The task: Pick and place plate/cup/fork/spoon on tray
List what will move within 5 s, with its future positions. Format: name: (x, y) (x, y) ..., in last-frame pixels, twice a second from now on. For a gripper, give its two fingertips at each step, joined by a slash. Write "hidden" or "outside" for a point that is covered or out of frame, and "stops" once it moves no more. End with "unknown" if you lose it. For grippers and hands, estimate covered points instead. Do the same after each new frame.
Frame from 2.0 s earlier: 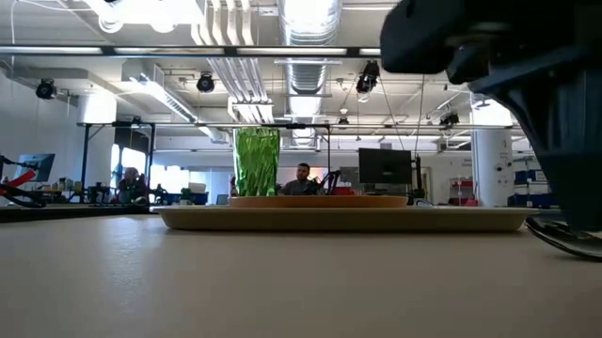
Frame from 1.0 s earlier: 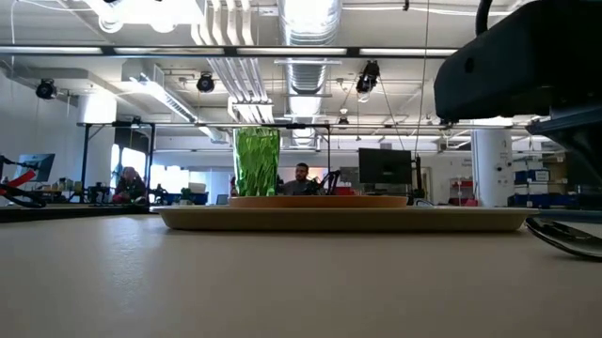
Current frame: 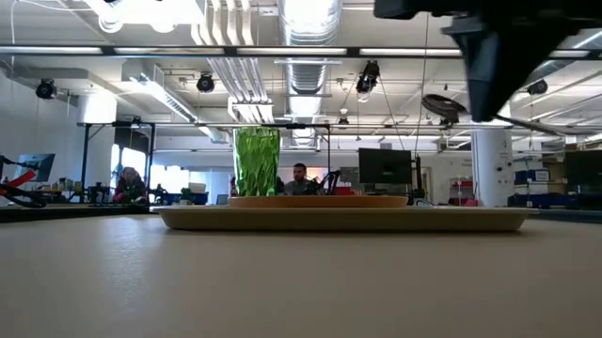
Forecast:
metal spoon: (489, 115) (429, 127) (432, 147) (435, 177) (423, 185) (423, 191) (420, 194) (420, 196) (420, 196) (423, 200) hidden
robot's right gripper: (486, 112)/(487, 112) (423, 126)/(423, 126) (429, 142)/(430, 142) (432, 181)/(432, 181) (411, 182)/(412, 182) (420, 191)/(421, 191) (421, 196)/(421, 196) (422, 199)/(423, 199) (422, 199)/(422, 199) (428, 205)/(428, 205) (423, 203)/(425, 204)

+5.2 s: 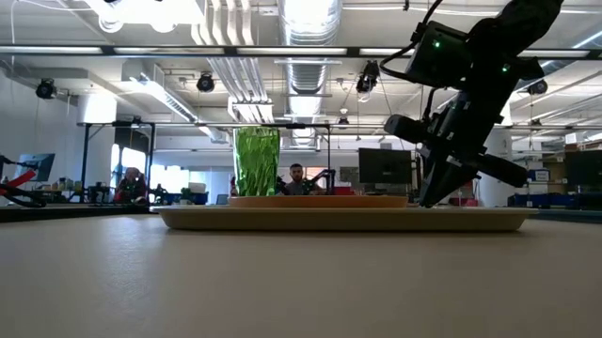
orange plate: (319, 204) (319, 204) (319, 204) (317, 204) (310, 204) (303, 204) stops
robot's right gripper: (423, 203)/(425, 204) (422, 202)/(424, 203) (410, 194)/(412, 195) (399, 214)/(399, 214) (389, 218)/(390, 218) (399, 219)/(399, 219) (404, 217)/(405, 217) (402, 203)/(402, 203) (421, 203)/(421, 203) (433, 208)/(433, 208) (447, 218)/(447, 218)

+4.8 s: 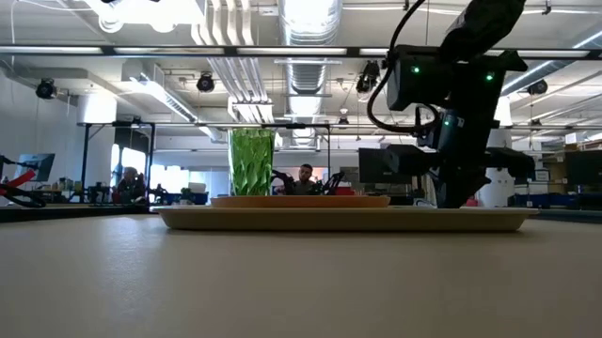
beige tray: (344, 218) (344, 218) (344, 218) (308, 218) (304, 218) (304, 218) (304, 218) (304, 218) (304, 218) (306, 219) (309, 220)
orange plate: (300, 204) (300, 204) (300, 204) (271, 204) (266, 204) (266, 204) (266, 204) (266, 204) (266, 204) (268, 204) (271, 204)
green translucent cup: (251, 168) (251, 168) (251, 168) (232, 168) (231, 168) (231, 168) (231, 168) (231, 168) (231, 168) (226, 166) (219, 164)
robot's left gripper: outside outside outside outside outside (136, 61)/(136, 61) (156, 139)/(156, 139) (141, 197)/(141, 197) (145, 207)/(145, 207) (144, 221)/(144, 221) (130, 226)/(130, 226)
robot's right gripper: (444, 217)/(445, 217) (442, 215)/(442, 215) (445, 215)/(445, 215) (418, 236)/(418, 236) (404, 205)/(404, 206) (390, 125)/(390, 125) (380, 21)/(380, 21) (388, 6)/(388, 6) stops

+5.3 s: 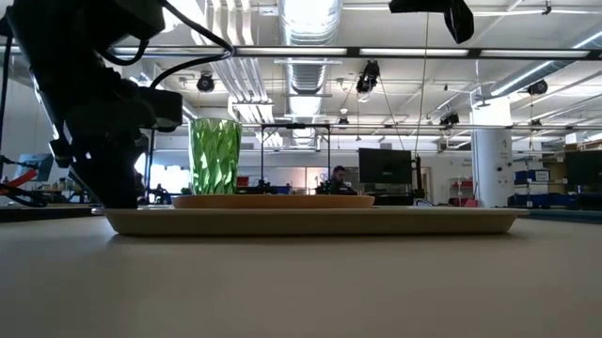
beige tray: (310, 221) (310, 221) (310, 221) (310, 221) (310, 221) (310, 221) (310, 221) (310, 221) (307, 222) (292, 225) (290, 226)
orange plate: (273, 204) (273, 204) (273, 204) (273, 204) (273, 204) (273, 204) (273, 204) (273, 204) (269, 204) (251, 205) (243, 205)
green translucent cup: (214, 162) (214, 162) (214, 162) (214, 162) (214, 162) (214, 162) (214, 162) (214, 162) (212, 161) (201, 160) (198, 159)
robot's left gripper: (128, 225)/(128, 225) (203, 88)/(203, 88) (194, 7)/(194, 7) (190, 14)/(190, 14) stops
robot's right gripper: (389, 8)/(389, 8) (405, 55)/(405, 55) (355, 107)/(355, 107) (339, 156)/(339, 156) (331, 187)/(331, 187) (349, 204)/(349, 204) (352, 206)/(353, 206) (354, 218)/(354, 218) (353, 224)/(353, 224) (348, 226)/(348, 226) (354, 228)/(354, 228)

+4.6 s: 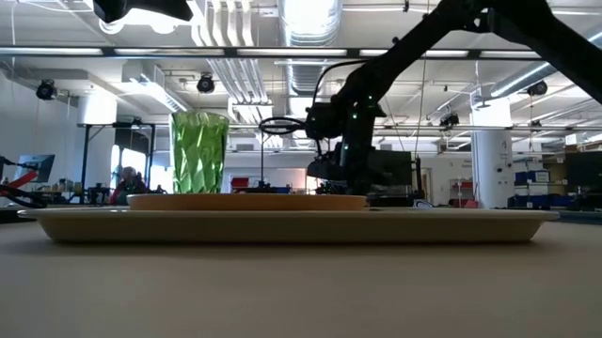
orange plate: (247, 205) (242, 205) (237, 205) stops
robot's left gripper: (190, 14)/(190, 14) (190, 15)/(190, 15) (189, 15)/(189, 15) (185, 20)/(185, 20) (169, 36)/(169, 36) (160, 45)/(160, 45) (158, 33)/(158, 33) (158, 29)/(158, 29) stops
robot's right gripper: (350, 227)/(350, 227) (355, 228)/(355, 228) (359, 220)/(359, 220) (360, 192)/(361, 192) (347, 70)/(347, 70) (352, 69)/(352, 69) (360, 30)/(360, 31) (427, 113)/(427, 113) (472, 207)/(472, 207) (448, 208)/(448, 208) (410, 149)/(410, 149)

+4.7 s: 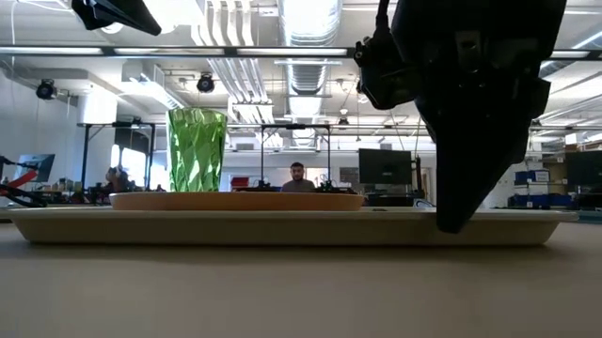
robot's left gripper: (158, 29)/(158, 29) (158, 25)/(158, 25) outside outside outside outside outside outside outside outside (46, 8)/(46, 8)
robot's right gripper: (440, 208)/(440, 208) (355, 46)/(356, 46) outside outside outside outside outside outside outside outside outside

